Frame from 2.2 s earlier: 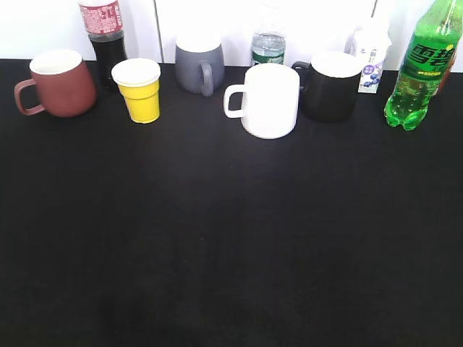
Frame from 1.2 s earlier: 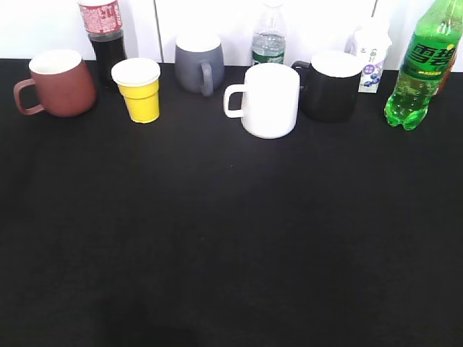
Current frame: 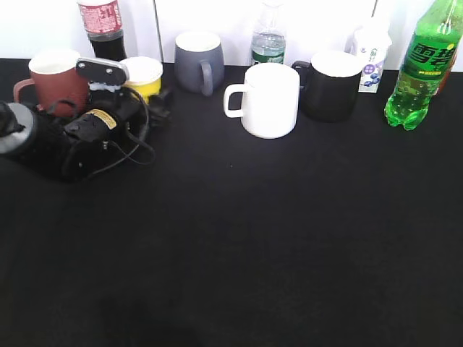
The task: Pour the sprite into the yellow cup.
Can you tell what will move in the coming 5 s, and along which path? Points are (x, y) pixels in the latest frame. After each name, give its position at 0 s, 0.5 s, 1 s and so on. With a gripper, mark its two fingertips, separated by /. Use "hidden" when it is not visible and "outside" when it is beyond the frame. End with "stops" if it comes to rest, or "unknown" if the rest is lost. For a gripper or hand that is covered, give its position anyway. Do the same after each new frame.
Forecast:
yellow paper cup: (142, 88) (136, 89) (132, 97) (133, 98) (135, 99) (160, 111) (211, 133) (220, 138) stops
green Sprite bottle: (425, 61) (425, 61) (425, 61) (425, 61) (428, 61) (423, 56) (342, 77) (326, 84) (330, 83) (331, 78) (331, 72)
robot's left gripper: (143, 92)/(171, 97) (143, 81)/(168, 91) (143, 94)/(167, 106) (143, 94)/(167, 107) (143, 94)/(167, 107) (169, 108)/(190, 124) (238, 139)/(258, 161) (235, 136)/(256, 157) (234, 141)/(255, 162) stops
robot's right gripper: outside outside outside (421, 81)/outside (396, 72)/(435, 76) (414, 58)/(446, 56) (302, 111)/(325, 81) (331, 96)/(347, 62) (339, 84)/(349, 48) (341, 76)/(351, 40) (340, 74)/(352, 39)

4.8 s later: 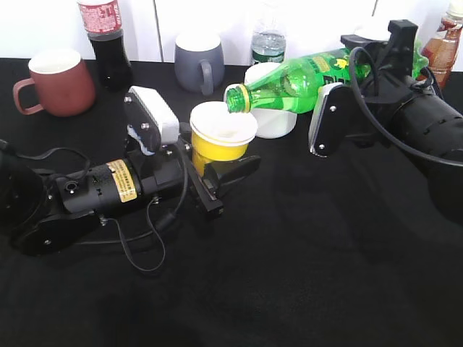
yellow paper cup: (220, 141) (216, 134) (135, 93) (137, 92) (139, 90) stops
green Sprite bottle: (331, 78) (331, 62) (358, 52) (368, 53) (379, 54) (427, 57) (438, 59) (430, 56) stops
robot's left gripper: (233, 140)/(254, 163) (229, 133)/(251, 153) (140, 90)/(167, 101) (138, 70)/(161, 78) (145, 92)/(171, 100) (94, 118)/(127, 126) (59, 106)/(98, 118) (60, 109)/(98, 120) outside/(1, 216) outside outside
robot's right gripper: (341, 75)/(351, 39) (333, 76)/(355, 42) (324, 69)/(359, 60) (326, 69)/(360, 61) (327, 69)/(362, 61) (401, 61)/(434, 64) (408, 68)/(436, 71) (407, 82)/(444, 85) outside outside outside

